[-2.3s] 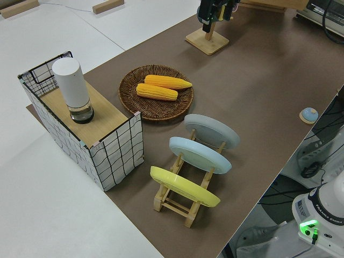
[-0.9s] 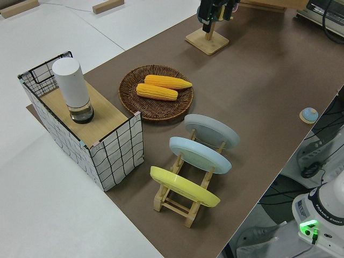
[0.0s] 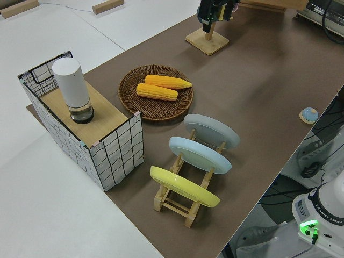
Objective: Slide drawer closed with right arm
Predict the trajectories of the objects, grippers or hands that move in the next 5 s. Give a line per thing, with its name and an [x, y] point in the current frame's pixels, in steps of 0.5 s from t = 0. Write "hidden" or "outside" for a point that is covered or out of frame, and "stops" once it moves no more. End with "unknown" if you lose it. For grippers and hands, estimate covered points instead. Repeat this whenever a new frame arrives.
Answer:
wooden drawer: [281, 3] [281, 3] [281, 3] [282, 2] [284, 1] [293, 1] hidden hidden hidden hidden hidden

